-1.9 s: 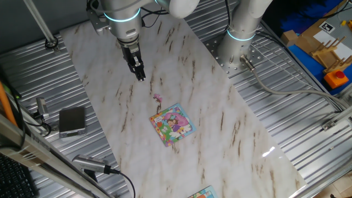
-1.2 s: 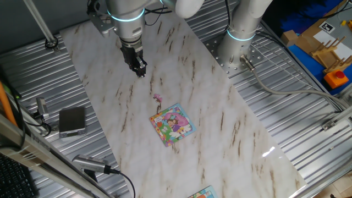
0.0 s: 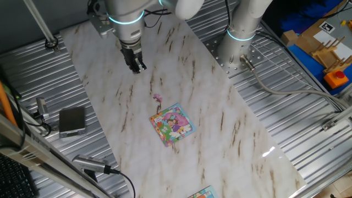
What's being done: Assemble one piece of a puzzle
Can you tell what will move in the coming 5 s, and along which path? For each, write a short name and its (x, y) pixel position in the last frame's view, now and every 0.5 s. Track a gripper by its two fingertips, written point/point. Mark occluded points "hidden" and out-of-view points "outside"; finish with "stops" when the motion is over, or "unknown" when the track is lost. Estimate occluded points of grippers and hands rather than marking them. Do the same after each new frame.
gripper: (136, 73)/(136, 73) (136, 73)/(136, 73) (136, 74)/(136, 74) (132, 74)/(132, 74) (128, 80)/(128, 80) (129, 92)/(129, 92) (130, 93)/(130, 93) (131, 93)/(131, 93) (135, 92)/(135, 92) (148, 89)/(148, 89) (156, 91)/(156, 91)

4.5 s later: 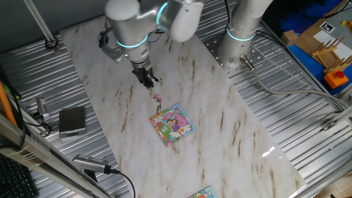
gripper: (148, 89)/(148, 89) (156, 91)/(156, 91) (158, 93)/(158, 93) (157, 92)/(157, 92) (157, 92)/(157, 92) (157, 93)/(157, 93) (162, 95)/(156, 94) (166, 94)/(153, 96) (164, 94)/(152, 99) (161, 96)/(150, 102) (161, 97)/(150, 103)

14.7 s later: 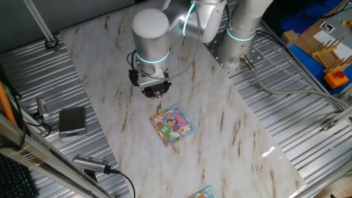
pink puzzle piece: (157, 94) (158, 96) (159, 97) (162, 103) (167, 110) (169, 113) (170, 115) (178, 114) (188, 113) stops
gripper: (160, 96)/(154, 98) (160, 96)/(154, 98) (161, 98)/(155, 100) (165, 106)/(159, 107) (170, 111)/(164, 113) (172, 116)/(166, 117) (174, 118)/(168, 119) (173, 118)/(168, 119) (171, 119)/(171, 119) stops

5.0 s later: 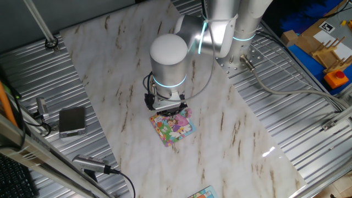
gripper: (172, 117)/(172, 117) (171, 117)/(171, 117) (167, 111)/(167, 111) (170, 111)/(170, 111) (177, 111)/(177, 111) (183, 113)/(183, 113) (183, 113)/(183, 113) (184, 113)/(184, 113) (186, 112)/(186, 112) (188, 113)/(188, 113) (192, 112)/(185, 113)

